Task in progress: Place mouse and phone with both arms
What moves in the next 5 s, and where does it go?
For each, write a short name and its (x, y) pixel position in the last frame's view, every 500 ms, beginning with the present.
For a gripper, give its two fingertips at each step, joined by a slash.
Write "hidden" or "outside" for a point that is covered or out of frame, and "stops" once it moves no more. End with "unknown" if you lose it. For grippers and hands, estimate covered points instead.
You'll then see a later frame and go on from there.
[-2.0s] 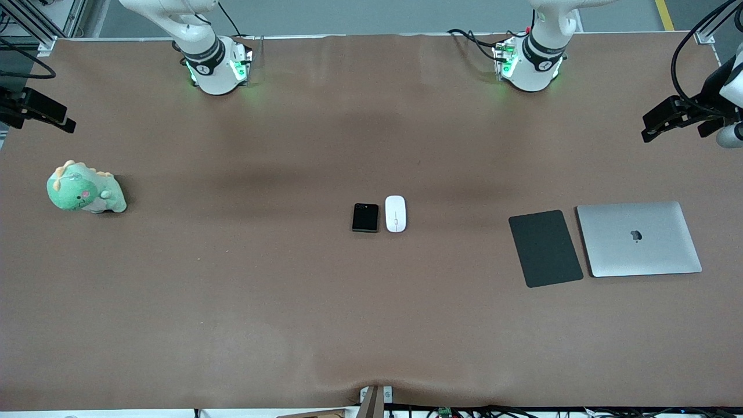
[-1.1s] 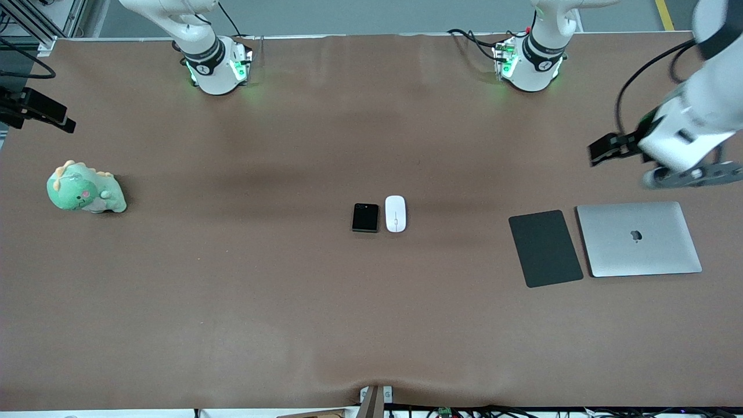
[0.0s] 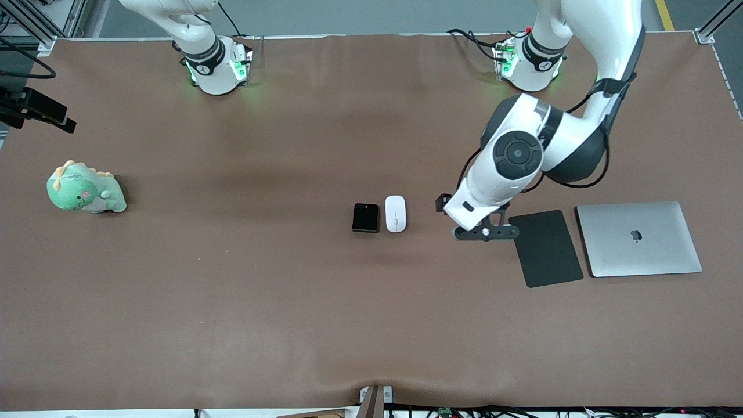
white computer mouse: (396, 214) (396, 214) hidden hidden hidden hidden hidden (485, 230) (547, 240) (550, 243) (548, 247)
robot's left gripper: (446, 211)/(483, 211) (405, 217)/(438, 216) (390, 219)/(420, 220) (385, 216)/(411, 216) (382, 215)/(407, 215) (384, 215)/(403, 215) (405, 225)/(425, 224) (476, 235)/(499, 233) (543, 245)/(565, 243) (539, 246)/(559, 243) (538, 249)/(558, 248)
robot's right gripper: (25, 125)/(73, 128) (25, 125)/(73, 128) (25, 125)/(73, 128) (33, 128)/(80, 132) (89, 160)/(133, 159) (131, 174)/(174, 170) (190, 200)/(230, 192) (248, 224)/(285, 219) (305, 229)/(338, 228) (337, 228)/(367, 226) (346, 223)/(376, 221)

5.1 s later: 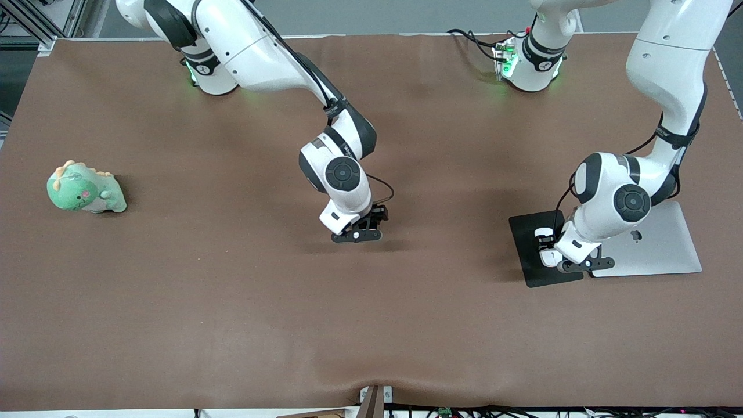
small black phone: (366, 217) (366, 217) (366, 217) (364, 221) (350, 229) (328, 236) (253, 230) (193, 225) (173, 222) (153, 218) (141, 216)
robot's left gripper: (538, 250)/(557, 248) (538, 253)/(557, 251) (537, 257)/(556, 255) (535, 258)/(560, 256) (540, 261)/(571, 259) (577, 260)/(614, 256) (614, 239)/(658, 233) (635, 195)/(684, 188) (632, 157)/(685, 154) (626, 148)/(677, 145) (628, 146)/(678, 143)
robot's right gripper: (347, 223)/(377, 221) (351, 221)/(380, 220) (351, 220)/(380, 221) (352, 221)/(380, 224) (351, 228)/(375, 230) (316, 246)/(343, 247) (241, 247)/(271, 247) (164, 231)/(191, 232) (132, 225)/(157, 225) (128, 221)/(152, 222) (127, 221)/(150, 222)

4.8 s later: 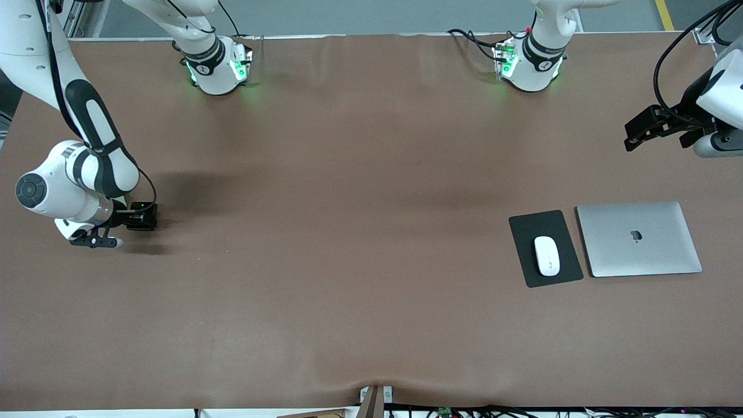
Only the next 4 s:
robot's right gripper: (129, 222)/(152, 223) (125, 221)/(149, 223) (119, 240)/(149, 240) (143, 237)/(175, 239) (106, 206)/(142, 209) (57, 163)/(98, 165) (49, 158)/(91, 161) (59, 165)/(100, 168) (59, 166)/(100, 169)

